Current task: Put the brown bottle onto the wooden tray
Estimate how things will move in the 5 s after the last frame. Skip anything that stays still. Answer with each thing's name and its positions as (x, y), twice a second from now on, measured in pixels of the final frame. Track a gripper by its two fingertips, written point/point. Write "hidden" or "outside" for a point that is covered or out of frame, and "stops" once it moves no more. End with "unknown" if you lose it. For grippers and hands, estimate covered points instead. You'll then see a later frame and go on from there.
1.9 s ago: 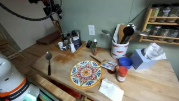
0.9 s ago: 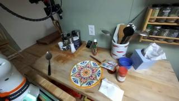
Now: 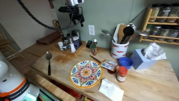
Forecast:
brown sauce bottle with white cap: (95, 47) (95, 47) (95, 47) (95, 47) (95, 47) (95, 47) (95, 47) (94, 44) (89, 39) (79, 30) (67, 25)
gripper: (82, 27)/(76, 26) (89, 34)/(83, 32) (89, 34)/(83, 32) (92, 37)/(86, 35) (94, 40)/(89, 38) (96, 41)/(92, 39) (97, 42)/(95, 41) (96, 41)/(95, 40) (91, 33)/(89, 32) (79, 23)/(76, 23) (66, 18)/(63, 18)

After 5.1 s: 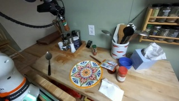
brown sauce bottle with white cap: (65, 25) (62, 26) (52, 26) (45, 29) (50, 31) (55, 33) (58, 35) (60, 37) (61, 38) stops
gripper: (64, 18)/(61, 18) (61, 21)/(58, 21) (53, 20)/(49, 21) (42, 22)/(39, 23) (50, 26)/(47, 27) (55, 28)/(53, 29) (58, 30)/(55, 31) (59, 32)/(57, 33) (60, 33)/(57, 34) (60, 34)/(58, 35) (60, 30)/(54, 32)

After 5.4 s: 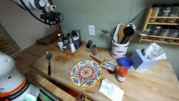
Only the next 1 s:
gripper: (59, 26)/(51, 27) (66, 22)/(57, 23) (67, 23)/(58, 24)

